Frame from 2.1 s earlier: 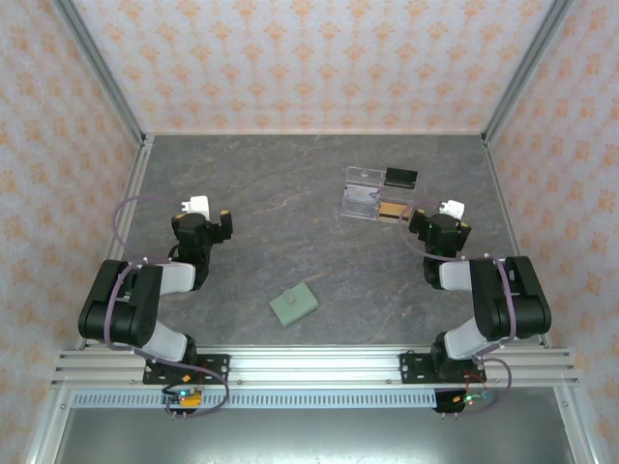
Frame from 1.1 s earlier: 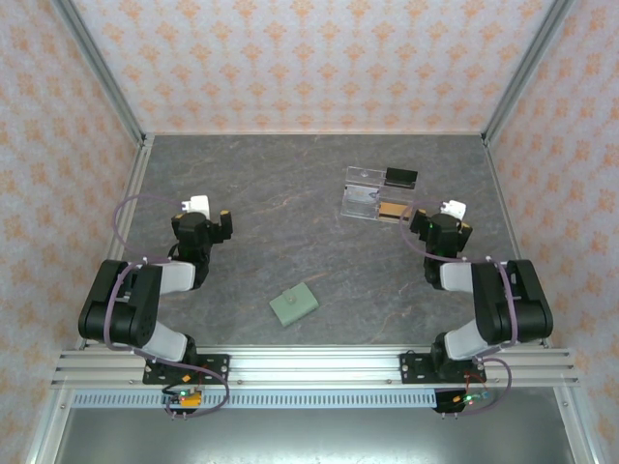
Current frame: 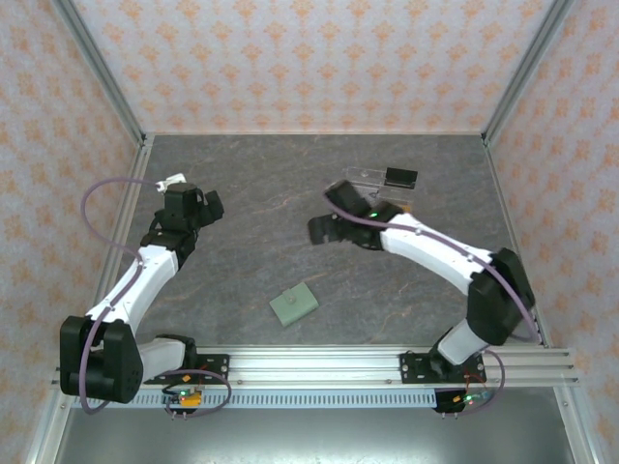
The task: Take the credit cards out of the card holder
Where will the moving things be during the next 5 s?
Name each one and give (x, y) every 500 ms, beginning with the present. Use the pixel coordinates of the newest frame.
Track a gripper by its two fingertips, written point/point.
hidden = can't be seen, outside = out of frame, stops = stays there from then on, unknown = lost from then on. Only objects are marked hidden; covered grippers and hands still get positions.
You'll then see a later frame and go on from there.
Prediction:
green card holder: (294, 304) (294, 303) (297, 294) (310, 261) (307, 263) (304, 265) (302, 267) (304, 266) (307, 263) stops
robot's left gripper: (175, 211)/(209, 199) (172, 220)/(206, 207) (170, 222)/(204, 207) (176, 226)/(208, 209) (208, 237)/(236, 219) (233, 246)/(255, 231) (269, 264)/(282, 256) (285, 265)/(296, 257) (295, 258)/(300, 254) stops
robot's right gripper: (319, 229)/(353, 222) (284, 294)/(308, 270) (287, 293)/(310, 270) (309, 248)/(337, 241) (304, 243)/(326, 240) (300, 262)/(319, 263) (312, 255)/(324, 255) (314, 262)/(321, 262) (317, 260)/(324, 261) (311, 248)/(323, 249) (307, 256)/(318, 256)

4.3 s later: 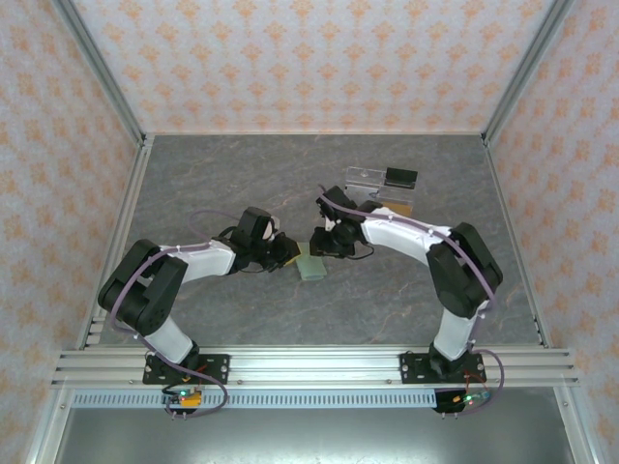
green card holder: (310, 261) (310, 261) (310, 261) (310, 261) (311, 260) (311, 260) (310, 260) (306, 262) (303, 257) (286, 259) (291, 258)
robot's left gripper: (298, 256)/(300, 254) (299, 255)/(300, 254) (299, 255)/(300, 254) (299, 254)/(300, 253) (299, 254)/(300, 253) (299, 254)/(300, 253) (299, 254)/(300, 253) (297, 255)/(301, 253) (258, 245)/(280, 231) (228, 238)/(255, 220) (240, 244)/(267, 227)
robot's right gripper: (315, 253)/(325, 254) (307, 254)/(318, 255) (309, 257)/(319, 257) (316, 253)/(319, 253) (319, 251)/(319, 251) (340, 248)/(340, 248) (317, 246)/(329, 247) (320, 255)/(325, 256) (319, 243)/(319, 243) (298, 243)/(298, 243) (325, 243)/(325, 243)

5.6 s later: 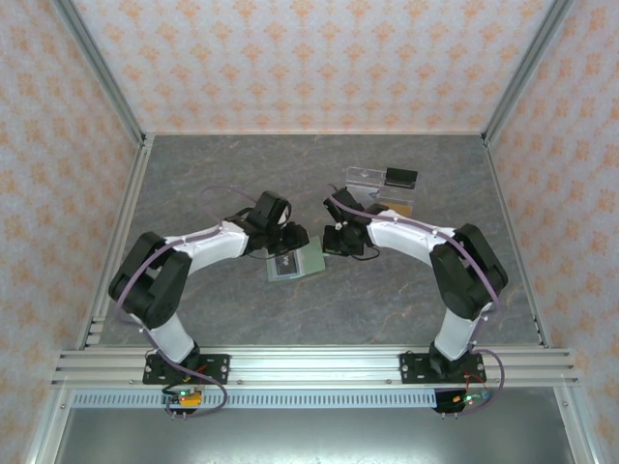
robot's left gripper: (299, 245)/(306, 242) (309, 251)/(309, 251) (300, 240)/(308, 237) (268, 254)/(275, 250) (274, 254)/(277, 252) (274, 257)/(278, 254) (277, 255)/(280, 254) stops
robot's right gripper: (332, 249)/(332, 249) (330, 240)/(336, 241) (318, 236)/(324, 238) (296, 243)/(305, 246) (295, 251)/(302, 253) (295, 253)/(301, 255) (296, 253)/(299, 254) (296, 251)/(300, 253) (298, 253)/(299, 253) (303, 253)/(303, 253) (305, 253)/(305, 253)

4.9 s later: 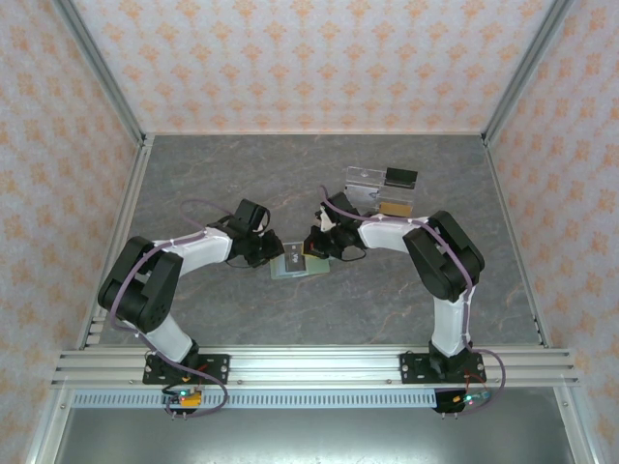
black VIP card: (295, 257) (295, 256) (296, 256) (295, 256) (295, 256) (294, 256) (302, 252) (313, 233) (316, 206) (317, 189) (317, 184)
robot's left gripper: (278, 254)/(281, 252) (285, 253)/(286, 252) (283, 254)/(284, 254) (283, 254)/(284, 254) (283, 254)/(284, 254) (283, 254)/(284, 254) (280, 254)/(286, 251) (280, 236)/(295, 226) (302, 203)/(310, 193) (311, 188)/(311, 188) (311, 184)/(311, 184)
robot's right gripper: (305, 253)/(305, 253) (304, 252)/(304, 252) (309, 252)/(309, 252) (305, 249)/(309, 251) (303, 251)/(307, 253) (301, 251)/(302, 252) (309, 250)/(309, 250) (319, 230)/(319, 230) (326, 201)/(326, 201) (326, 183)/(327, 184) (323, 178)/(324, 179)

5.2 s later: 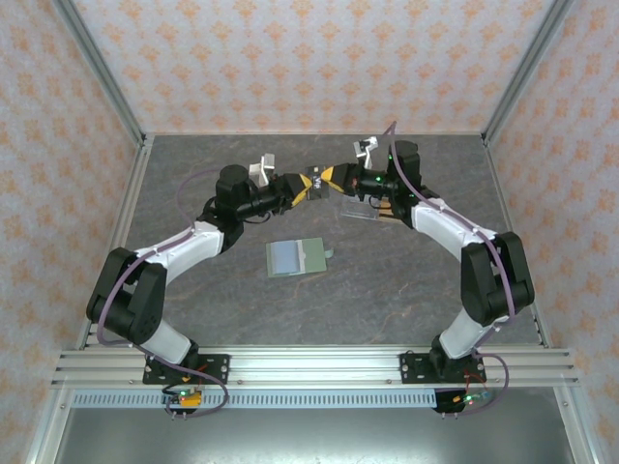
black VIP card: (317, 183) (356, 166) (390, 163) (399, 176) stops
robot's left gripper: (309, 188)/(311, 183) (267, 218)/(289, 202) (250, 221)/(278, 208) (246, 224)/(274, 210) (247, 224)/(275, 210) (249, 226)/(277, 211) (251, 228)/(279, 214) (251, 228)/(279, 214) (248, 234)/(275, 220) stops
robot's right gripper: (323, 177)/(323, 177) (370, 154)/(370, 154) (392, 159)/(392, 159) (398, 168)/(398, 168) (400, 169)/(400, 169) (399, 171)/(399, 171) (397, 173)/(399, 165) (398, 172)/(404, 161) (410, 176)/(437, 173) (406, 199)/(429, 206) (393, 194)/(414, 201)

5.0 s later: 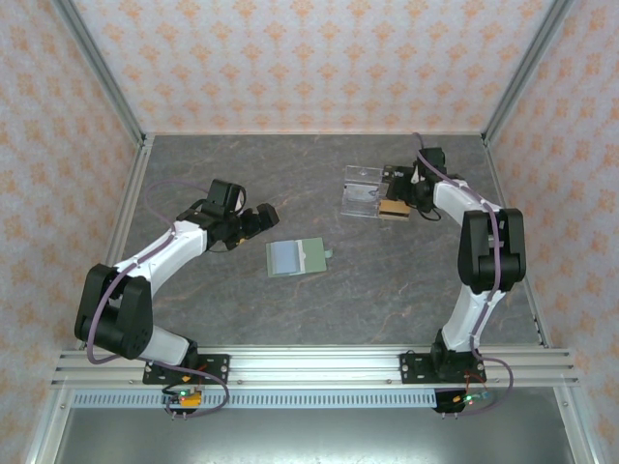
black VIP card: (399, 175) (380, 178) (362, 184) stops
clear card organizer with cards: (378, 192) (359, 194) (339, 199) stops
robot's left gripper: (246, 235)/(274, 220) (247, 236)/(274, 221) (248, 236)/(275, 221) (253, 241)/(279, 226) (246, 243)/(272, 226) (242, 247)/(264, 230) (267, 249)/(276, 243) (274, 256)/(282, 251) (280, 252)/(287, 247) (289, 246)/(296, 240) (302, 246)/(311, 239)
robot's right gripper: (393, 194)/(414, 201) (373, 203)/(391, 211) (359, 206)/(381, 216) (353, 212)/(375, 218) (287, 245)/(309, 240) (290, 263)/(308, 258) (294, 262)/(309, 258) (294, 262)/(309, 258) (295, 261)/(309, 258) (295, 263)/(315, 258) (309, 251)/(330, 248)

